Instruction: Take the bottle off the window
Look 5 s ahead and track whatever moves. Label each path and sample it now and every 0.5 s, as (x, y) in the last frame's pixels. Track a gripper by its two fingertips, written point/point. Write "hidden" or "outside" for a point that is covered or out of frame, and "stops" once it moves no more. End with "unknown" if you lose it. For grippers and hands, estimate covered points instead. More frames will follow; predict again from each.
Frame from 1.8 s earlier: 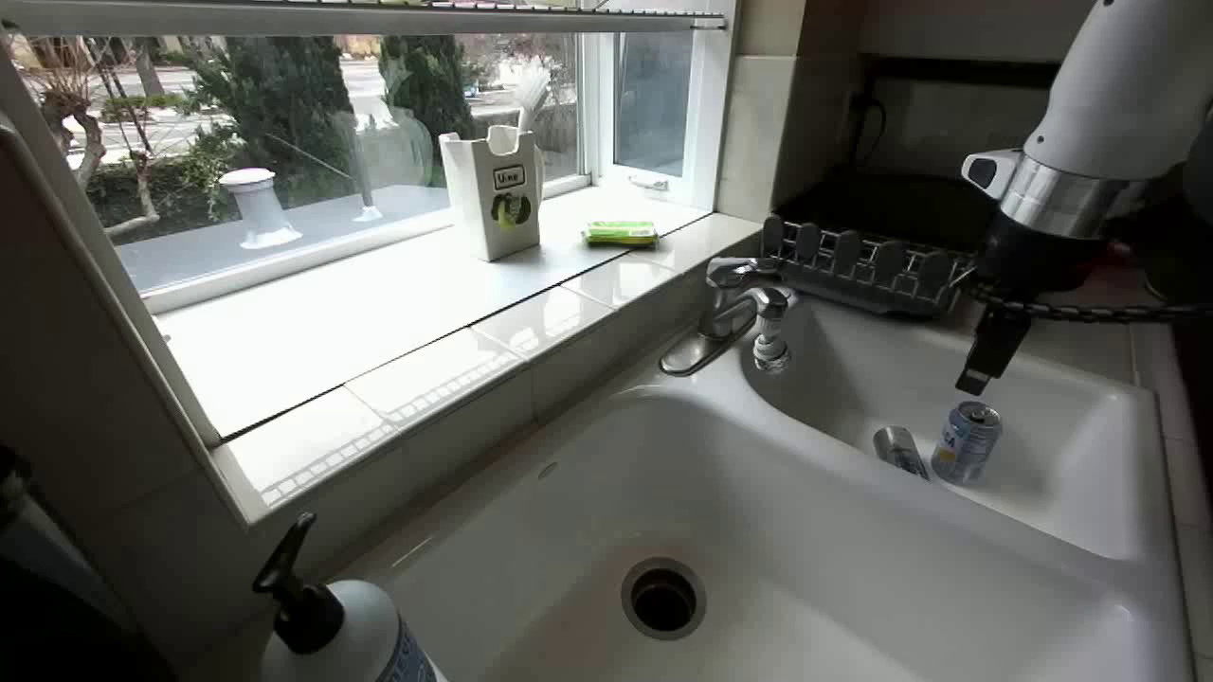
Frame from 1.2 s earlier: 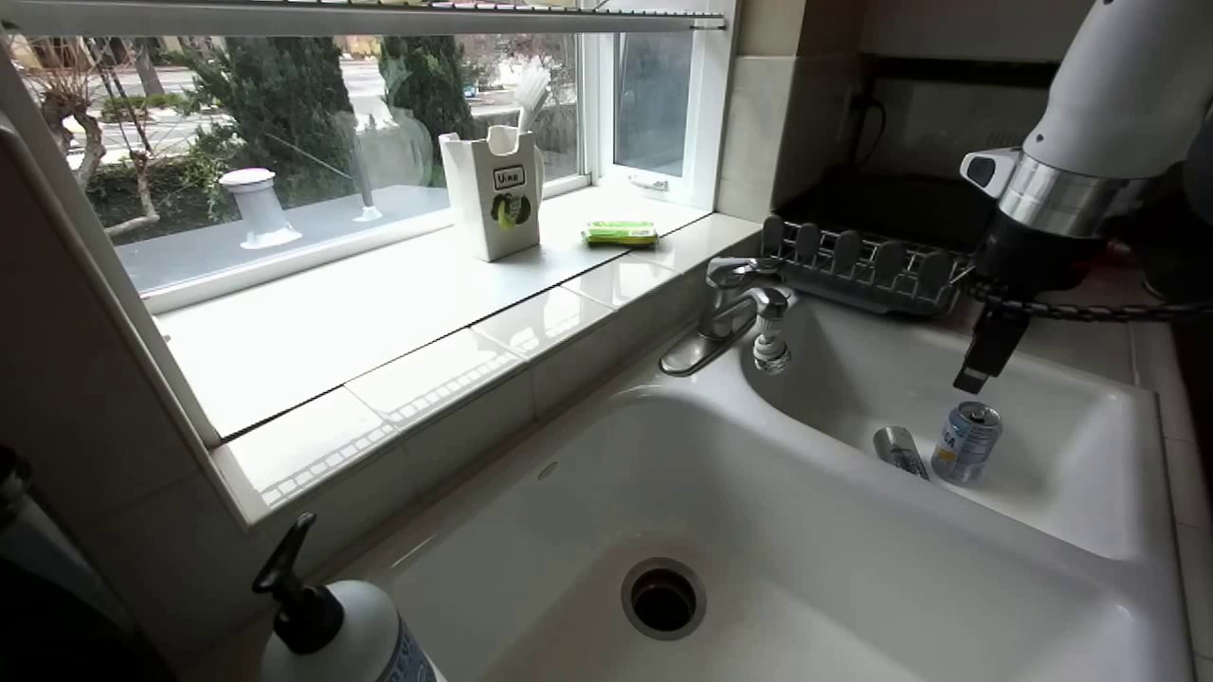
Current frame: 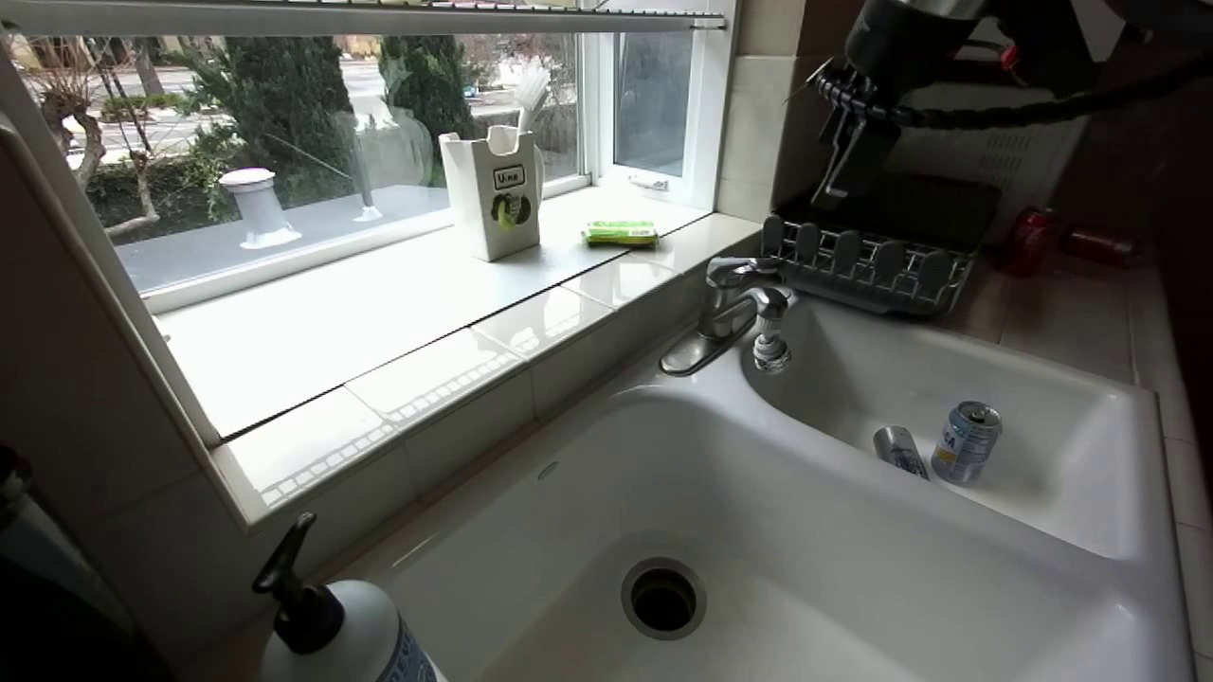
gripper: (827, 142)/(822, 203) (796, 101)/(787, 163) outside/(698, 49) outside outside outside outside outside outside outside outside

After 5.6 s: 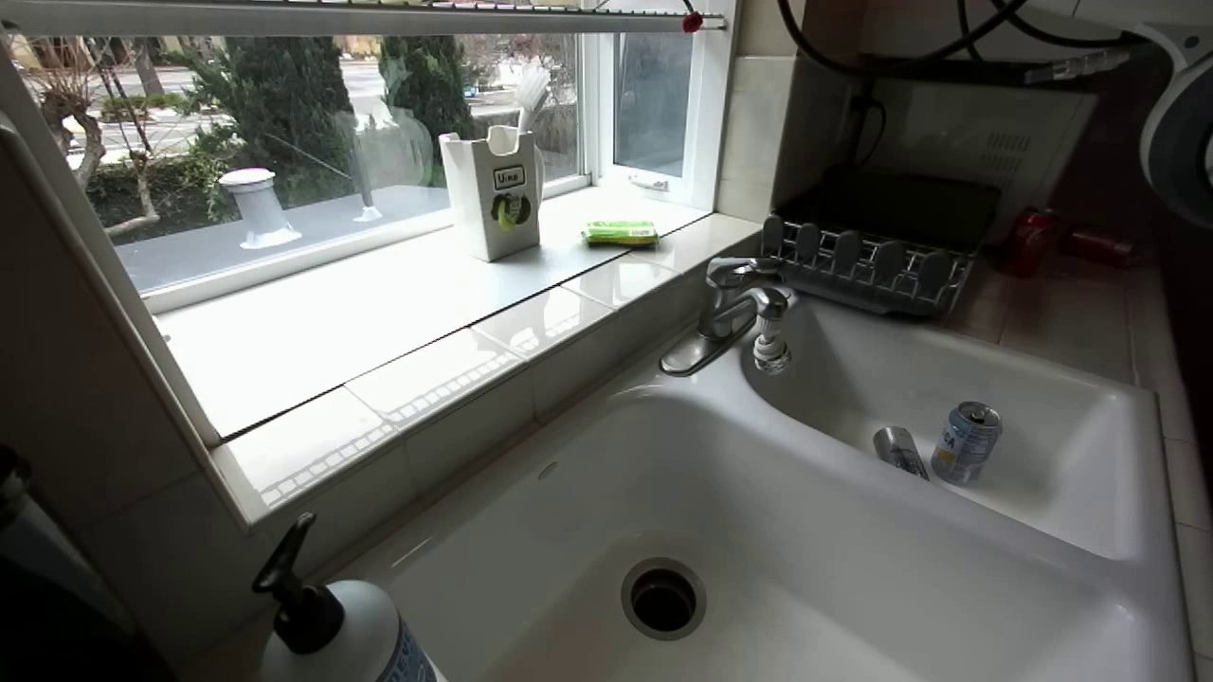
white bottle with blue label and black cap: hidden hidden hidden hidden hidden (749, 4) (760, 16) (768, 31) (781, 61) (800, 110) (808, 152)
gripper: outside outside outside outside outside outside (785, 25)/(754, 44) (787, 34)/(754, 52) (800, 89)/(762, 97) (823, 149)/(783, 154) (828, 196)/(785, 196)

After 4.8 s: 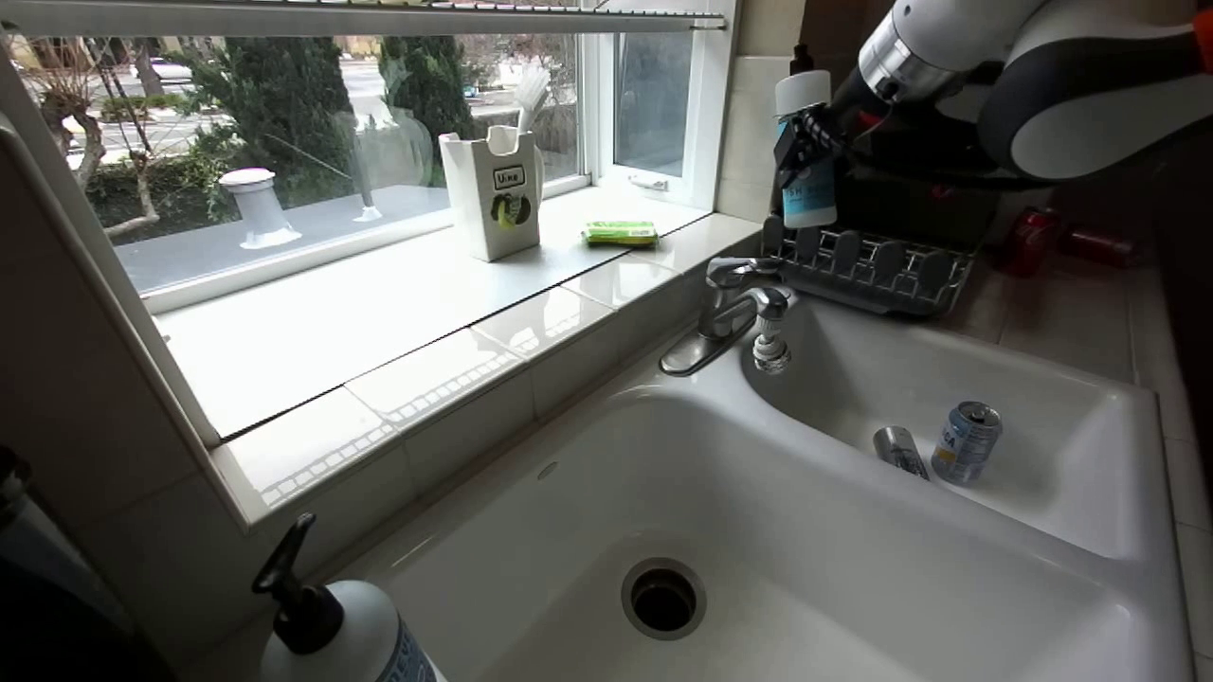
white bottle with blue label and black cap: (806, 144) (811, 164) (811, 175) (799, 183) (791, 209) (787, 218) (782, 225) (777, 237) stops
gripper: (824, 179)/(782, 182) (831, 206)/(787, 205) (831, 210)/(788, 209) (815, 217)/(777, 217) (808, 237)/(771, 240) (793, 248)/(758, 250) (794, 244)/(758, 243) (795, 264)/(759, 261) stops

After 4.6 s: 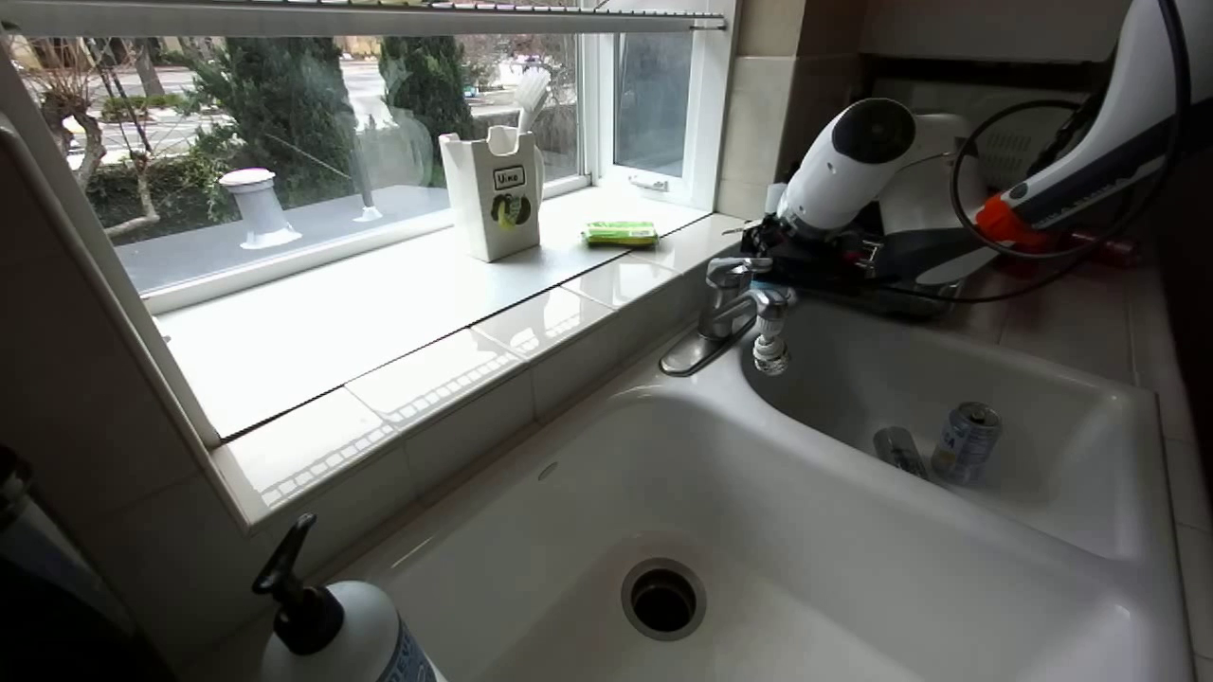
gripper: (790, 263)/(754, 257) (788, 262)/(753, 258) (788, 265)/(753, 261) (800, 263)/(748, 258) (803, 268)/(751, 264) (809, 277)/(755, 274) (813, 280)/(759, 277) (818, 275)/(763, 274) (821, 279)/(767, 282) (845, 260)/(790, 269) (873, 238)/(817, 252)

